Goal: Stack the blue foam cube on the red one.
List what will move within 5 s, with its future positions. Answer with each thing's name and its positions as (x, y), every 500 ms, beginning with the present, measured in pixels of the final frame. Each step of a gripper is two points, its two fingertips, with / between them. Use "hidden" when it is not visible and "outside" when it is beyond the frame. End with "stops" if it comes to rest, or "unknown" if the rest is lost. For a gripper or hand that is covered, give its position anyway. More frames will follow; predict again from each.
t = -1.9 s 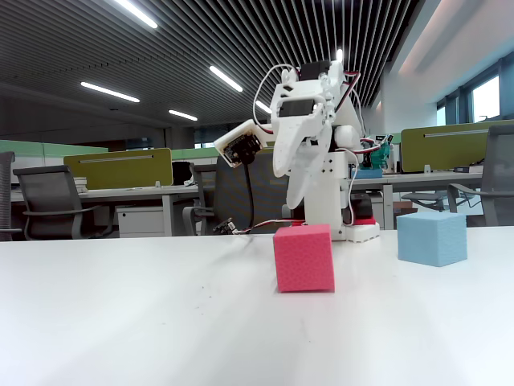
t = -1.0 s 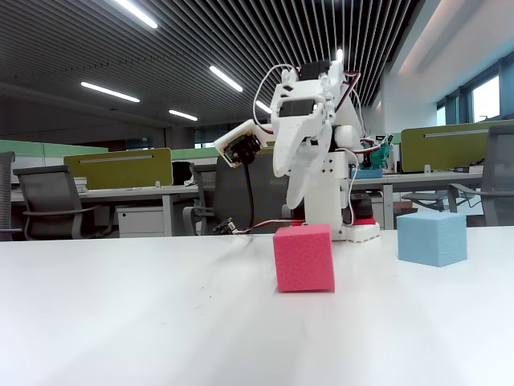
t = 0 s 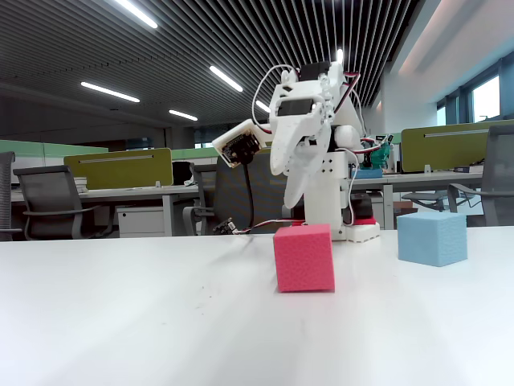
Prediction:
blue foam cube: (432, 238) (432, 238) (432, 238) (432, 238) (432, 238) (432, 238) (432, 238) (431, 238) (432, 228) (430, 176) (381, 140)
white gripper: (289, 207)/(275, 174) (333, 185)/(342, 149) (365, 191)/(409, 161) (377, 205)/(442, 183) (381, 211)/(453, 195) (387, 219)/(459, 203) (391, 230)/(462, 217) (396, 231)/(460, 222) (400, 219)/(460, 212) (396, 172)/(452, 154) (360, 140)/(394, 116)

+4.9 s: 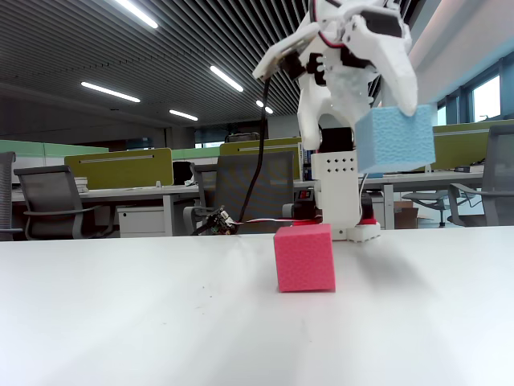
blue foam cube: (394, 139) (328, 146) (306, 177) (292, 199) (290, 205) stops
white gripper: (369, 139)/(409, 114) (326, 142)/(333, 125) (306, 170)/(309, 159) (295, 190)/(293, 184) (293, 193)/(292, 184) (293, 173)/(301, 148) (306, 133)/(322, 90) (328, 128)/(346, 80) (350, 150)/(369, 106) (342, 167)/(356, 129) (333, 184)/(342, 151)

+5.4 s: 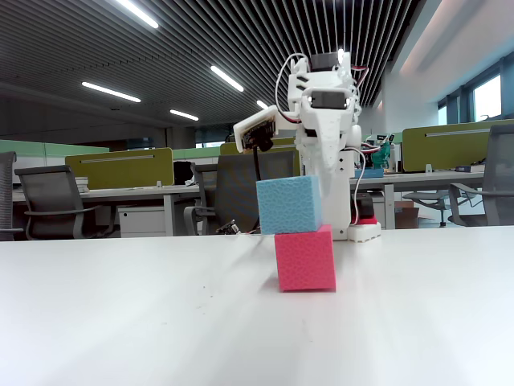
white gripper: (326, 197)/(331, 169) (326, 196)/(330, 167) (326, 196)/(330, 165) (325, 195)/(329, 162) (298, 150)/(294, 106) (266, 182)/(252, 150) (281, 199)/(267, 169) (286, 202)/(273, 171) (291, 205)/(279, 174) (295, 207)/(283, 176) (295, 207)/(283, 174)

